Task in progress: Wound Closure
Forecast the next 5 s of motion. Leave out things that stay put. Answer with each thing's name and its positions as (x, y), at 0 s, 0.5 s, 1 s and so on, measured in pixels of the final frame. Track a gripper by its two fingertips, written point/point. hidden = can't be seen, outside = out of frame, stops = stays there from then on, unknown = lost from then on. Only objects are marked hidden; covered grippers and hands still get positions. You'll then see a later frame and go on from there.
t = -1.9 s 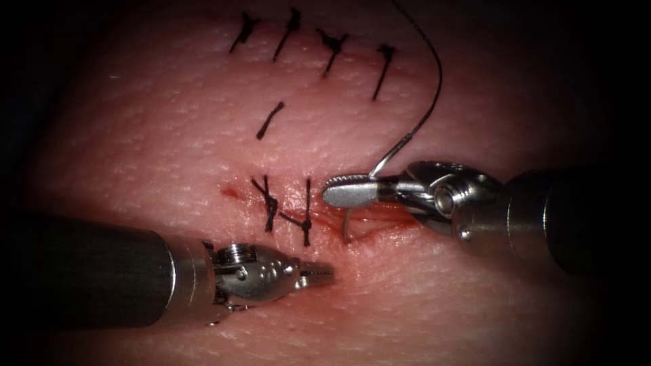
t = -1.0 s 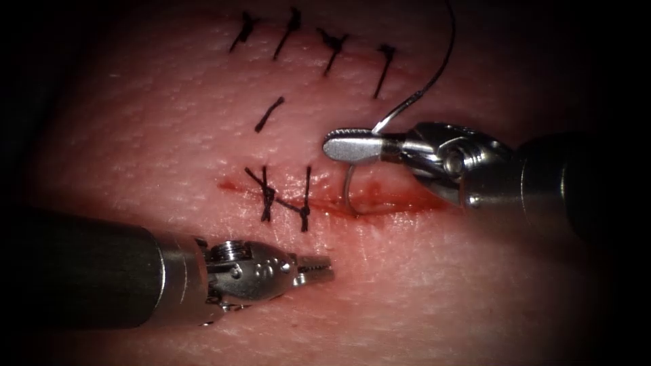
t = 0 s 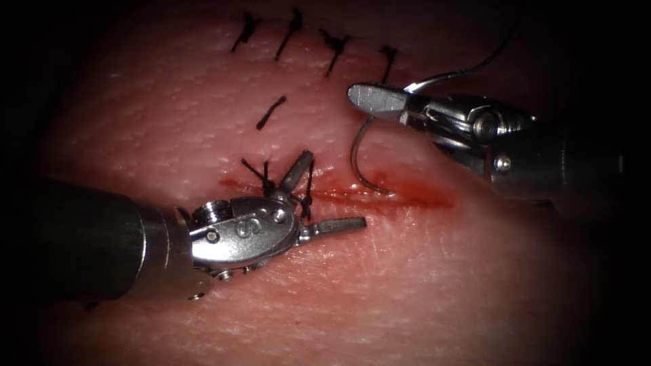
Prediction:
curved suture needle: (384, 119) (385, 104) (380, 96) (376, 96) (369, 90) (352, 73) (343, 80) (298, 113) (323, 193) (327, 194) (329, 195)
black suture thread: (500, 41) (507, 35) (510, 35) (509, 37) (502, 34) (489, 27) (487, 34) (419, 23) (450, 81) stops
left gripper: (308, 154)/(365, 222) (308, 136)/(375, 198) (307, 120)/(382, 176) (315, 113)/(385, 154) (323, 111)/(360, 129) (315, 98)/(330, 108) (323, 108)/(331, 120) (303, 140)/(298, 151) (329, 213)/(318, 224) (332, 217)/(321, 227) (334, 218)/(324, 228)
right gripper: (348, 94)/(351, 87) (346, 74)/(350, 69) (337, 64)/(341, 59) (328, 64)/(334, 58) (320, 62)/(328, 55) (320, 72)/(349, 43) (335, 97)/(363, 50) (328, 165)/(341, 97) (315, 176)/(320, 102) (309, 184)/(311, 103) (304, 170)/(309, 97)

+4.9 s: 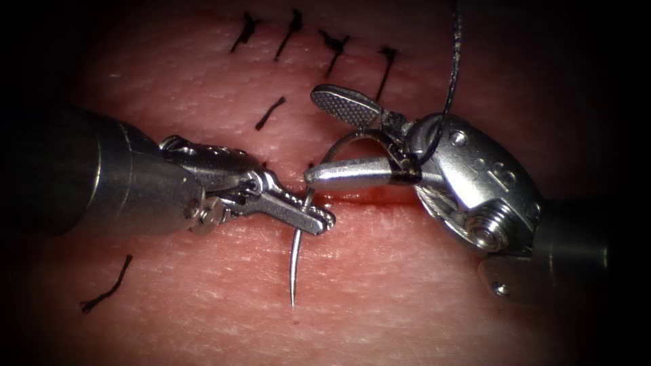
curved suture needle: (329, 195) (333, 192) (393, 181) (388, 157) (384, 134) (382, 126) (381, 129) (376, 141) (370, 160) (363, 178) (362, 216)
black suture thread: (453, 78) (436, 71) (486, 81) (435, 83) (384, 85) (360, 88) (354, 92) (336, 104) (309, 120) (282, 137) (297, 159)
left gripper: (334, 218)/(323, 228) (338, 221)/(329, 231) (346, 183)/(311, 236) (353, 189)/(340, 236) (360, 196)/(370, 236) (362, 206)/(375, 234) (359, 218)/(365, 232) (357, 227)/(360, 235) (356, 235)/(359, 243) (354, 242)/(357, 250) (347, 239)/(350, 251)
right gripper: (305, 177)/(311, 91) (299, 143)/(301, 117) (367, 142)/(369, 117) (363, 122)/(366, 98) (359, 101)/(362, 79) (356, 95)/(361, 73) (355, 98)/(359, 76) (351, 109)/(355, 88) (345, 125)/(349, 105) (339, 140)/(343, 122) (340, 185)/(344, 168)

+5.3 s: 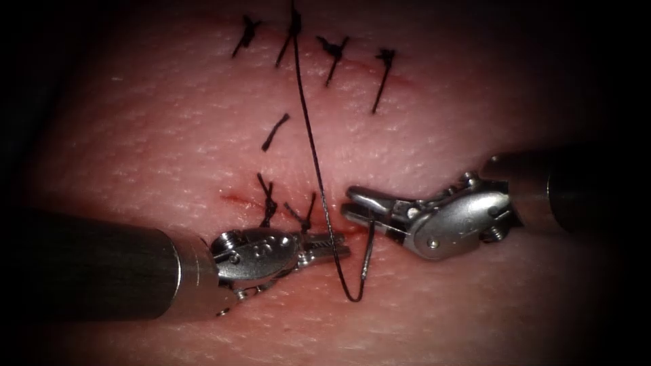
curved suture needle: (364, 233) (357, 227) (371, 198) (367, 181) (354, 184) (343, 196) (342, 218) (350, 206) (351, 200) (349, 195) (345, 215)
black suture thread: (317, 168) (304, 166) (332, 132) (325, 95) (305, 69) (290, 55) (215, 101) (268, 62) (299, 49) (325, 42) (313, 43)
right gripper: (342, 209)/(347, 192) (336, 208)/(341, 190) (351, 170)/(355, 150) (344, 140)/(349, 119) (328, 140)/(333, 122) (313, 157)/(318, 143) (299, 182)/(312, 156) (303, 165)/(312, 124) (310, 147)/(318, 113) (317, 128)/(326, 106) (314, 149)/(322, 132)

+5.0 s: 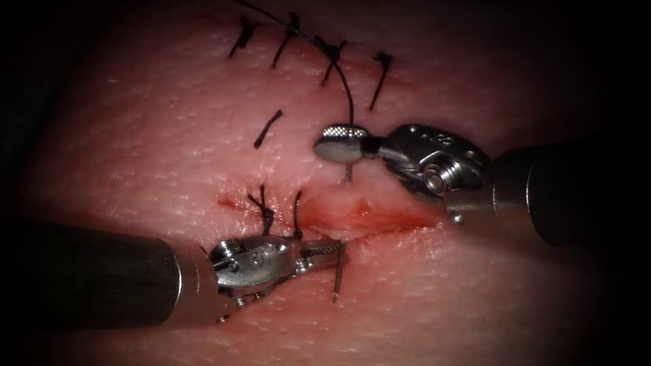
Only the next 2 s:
curved suture needle: (345, 215) (342, 232) (345, 226) (351, 217) (354, 218)
black suture thread: (313, 43) (278, 51) (272, 51) (287, 41) (299, 38)
left gripper: (341, 247)/(345, 260) (339, 247)/(343, 260) (339, 246)/(343, 259) (336, 247)/(342, 272) (333, 248)/(342, 289)
right gripper: (314, 149)/(322, 132) (310, 176)/(320, 154) (316, 178)/(326, 149) (326, 171)/(335, 140) (330, 176)/(338, 143)

